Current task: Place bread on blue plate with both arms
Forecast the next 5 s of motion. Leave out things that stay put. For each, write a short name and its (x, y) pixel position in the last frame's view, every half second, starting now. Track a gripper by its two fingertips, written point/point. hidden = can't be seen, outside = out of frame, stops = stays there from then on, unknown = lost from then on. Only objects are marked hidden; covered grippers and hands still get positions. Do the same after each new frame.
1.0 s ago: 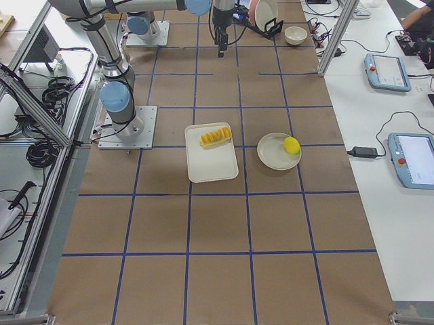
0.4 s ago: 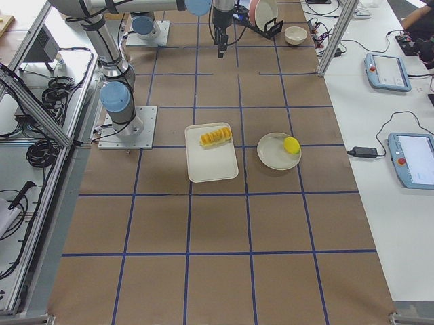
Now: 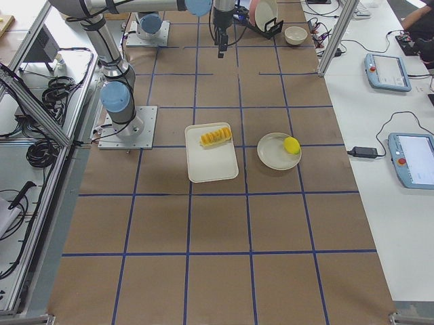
blue plate: (247, 12) (247, 12) (247, 12) (247, 12) (247, 12) (247, 12) (247, 12) (247, 12) (246, 11) (242, 9) (238, 14)
left gripper: (221, 58)/(221, 53) (221, 59)/(221, 54) (220, 59)/(220, 54) (220, 59)/(220, 54) (220, 59)/(220, 54) (220, 59)/(220, 54) (220, 59)/(220, 54) (220, 58)/(220, 54) (220, 60)/(220, 55) (221, 78)/(221, 73) (222, 106)/(221, 101)

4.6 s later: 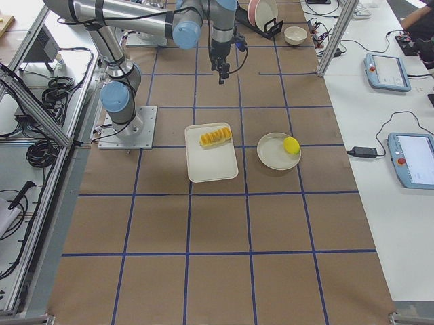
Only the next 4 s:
ridged yellow bread: (216, 137) (216, 137) (217, 133) (221, 121) (226, 108) (236, 83) (243, 66) (240, 69) (239, 72)
blue plate: (241, 8) (237, 17) (234, 28) (236, 44) (237, 60) (237, 68) (236, 72) stops
left gripper: (222, 84)/(222, 79) (222, 115)/(221, 110) (223, 133)/(221, 128) (227, 121)/(225, 116) (230, 110)/(228, 105) (239, 85)/(238, 80) (246, 67)/(244, 62) (245, 70)/(244, 65) (249, 70)/(247, 66)
right gripper: outside outside (238, 17)/(238, 13) (239, 32)/(239, 28) (240, 47)/(240, 43) outside outside outside outside

